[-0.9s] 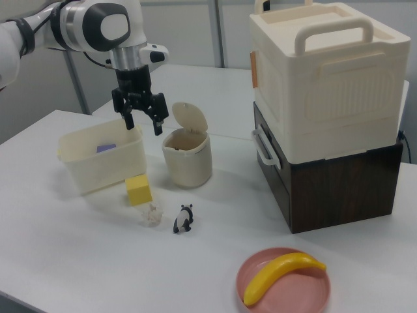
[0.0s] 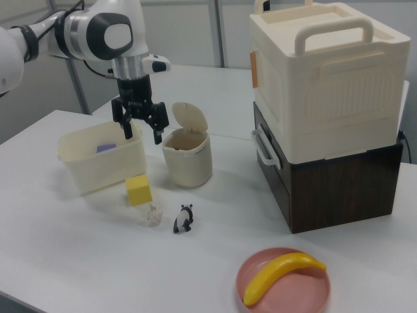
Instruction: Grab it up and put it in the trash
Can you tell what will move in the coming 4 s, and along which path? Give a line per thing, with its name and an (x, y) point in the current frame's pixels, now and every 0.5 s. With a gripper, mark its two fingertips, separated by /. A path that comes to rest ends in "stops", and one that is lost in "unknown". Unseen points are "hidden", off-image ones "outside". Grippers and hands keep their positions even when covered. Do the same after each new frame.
crumpled white paper ball: (152, 215) (152, 215) (152, 215) (152, 215) (156, 187) (161, 154) (179, 119) hidden hidden
gripper: (158, 143)/(131, 139) (160, 167)/(132, 164) (167, 195)/(141, 193) (169, 213)/(147, 213) (164, 210)/(155, 210) (169, 154)/(159, 155) (188, 119)/(177, 119) (192, 120)/(169, 118) (177, 142)/(151, 141)

